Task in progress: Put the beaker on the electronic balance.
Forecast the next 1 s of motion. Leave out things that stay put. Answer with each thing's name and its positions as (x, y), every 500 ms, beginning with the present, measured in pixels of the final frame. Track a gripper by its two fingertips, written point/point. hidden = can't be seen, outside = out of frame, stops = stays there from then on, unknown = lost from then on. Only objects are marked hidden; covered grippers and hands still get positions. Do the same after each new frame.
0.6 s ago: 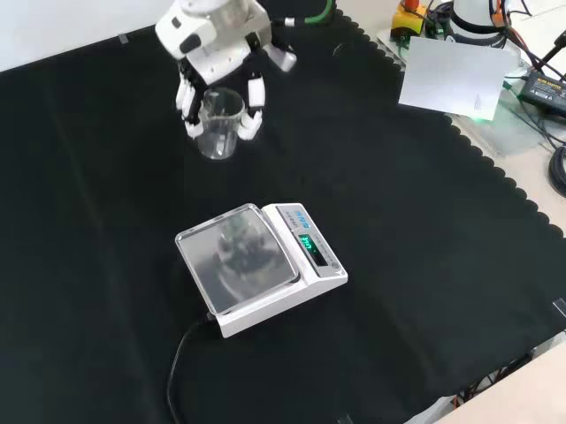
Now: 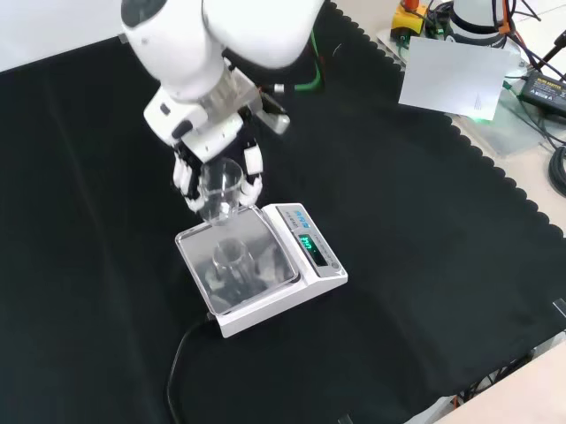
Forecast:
clear beaker: (220, 192) (237, 221) (245, 231)
robot gripper: (197, 208)/(246, 202) (216, 239)/(263, 228) (224, 250)/(270, 238)

